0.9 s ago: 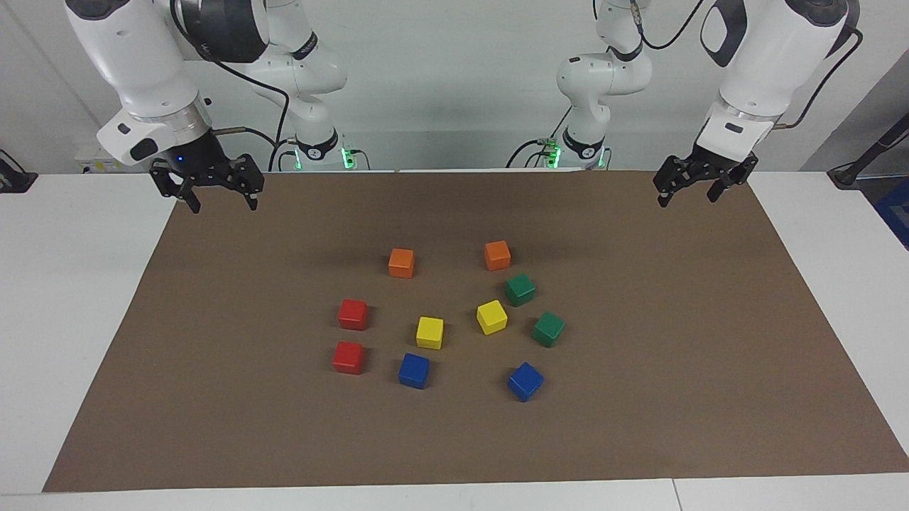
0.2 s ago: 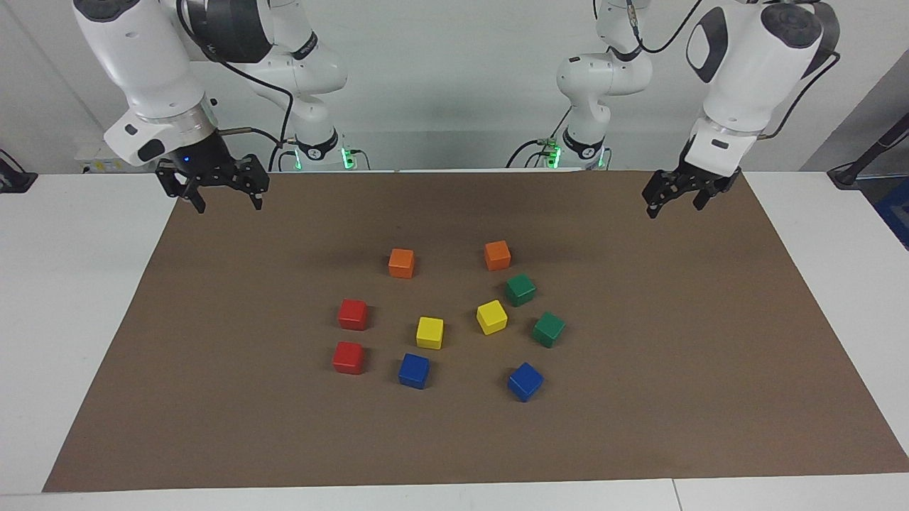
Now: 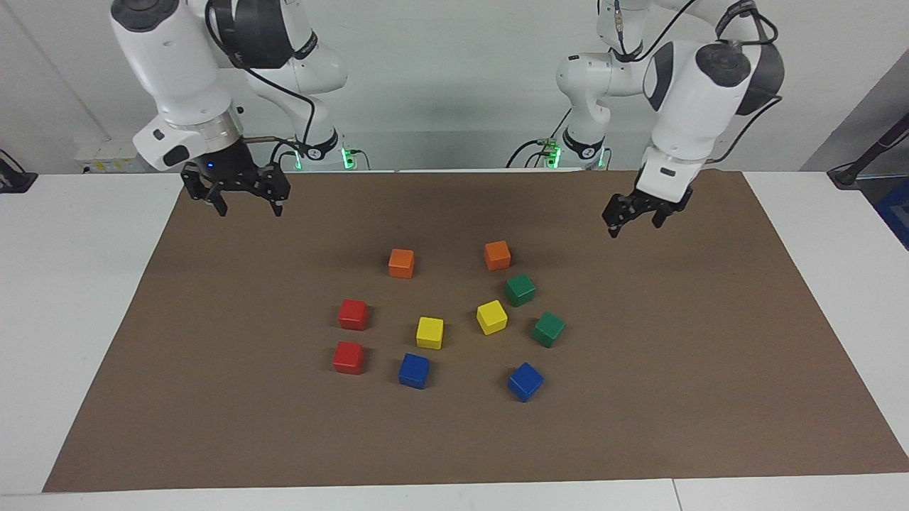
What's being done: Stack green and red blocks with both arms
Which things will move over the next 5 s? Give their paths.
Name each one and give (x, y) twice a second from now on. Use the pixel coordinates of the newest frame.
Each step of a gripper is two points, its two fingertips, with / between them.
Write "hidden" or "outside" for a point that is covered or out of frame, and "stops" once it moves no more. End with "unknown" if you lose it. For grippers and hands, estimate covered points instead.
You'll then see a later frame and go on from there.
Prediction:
red block: (354, 314) (354, 314) (354, 314) (354, 314) (355, 316) (311, 307) (253, 300) (245, 304) stops
green block: (520, 290) (520, 290) (520, 290) (524, 289) (620, 286) (672, 298) (677, 312) stops
robot's left gripper: (613, 236)/(652, 226) (532, 291)/(564, 275) (509, 306)/(540, 289) (509, 302)/(534, 289) (582, 287)/(602, 280) (665, 306)/(686, 304) (668, 318)/(690, 316) (674, 319)/(710, 310) (567, 342)/(593, 316) (555, 348)/(578, 322) (543, 347)/(563, 324)
robot's right gripper: (228, 213)/(279, 214) (313, 275)/(355, 284) (335, 309)/(373, 320) (337, 314)/(374, 325) (346, 319)/(367, 325) (318, 314)/(340, 317) (233, 305)/(257, 304) (238, 310)/(260, 310) (223, 309)/(263, 307) (266, 307)/(310, 311) (317, 341)/(358, 350)

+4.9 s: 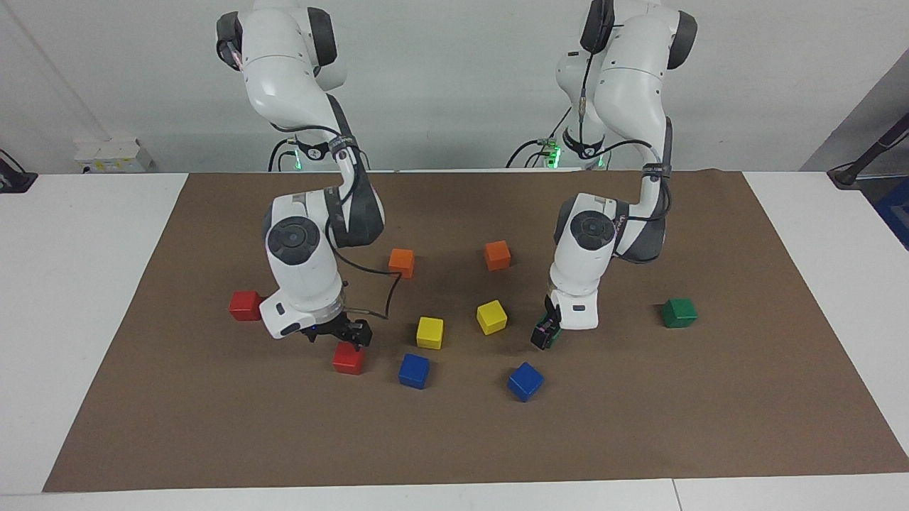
red block: (348, 358) (348, 358) (350, 359) (329, 348) (252, 308) (236, 300) stops
green block: (548, 329) (592, 306) (679, 284) (690, 294) stops
robot's left gripper: (542, 347)/(564, 323) (588, 321)/(605, 308) (688, 283)/(712, 281) (678, 302)/(701, 302) (678, 305)/(701, 304) (681, 308)/(703, 306) (675, 311)/(708, 309) (689, 252)/(732, 250) (676, 203)/(720, 199) (665, 206)/(707, 202) (666, 205)/(708, 202)
robot's right gripper: (314, 339)/(355, 348) (324, 356)/(365, 365) (338, 366)/(363, 371) (315, 355)/(339, 357) (227, 308)/(252, 307) (229, 313)/(253, 312) (219, 308)/(257, 308) (195, 265)/(246, 261) (203, 197)/(256, 191) stops

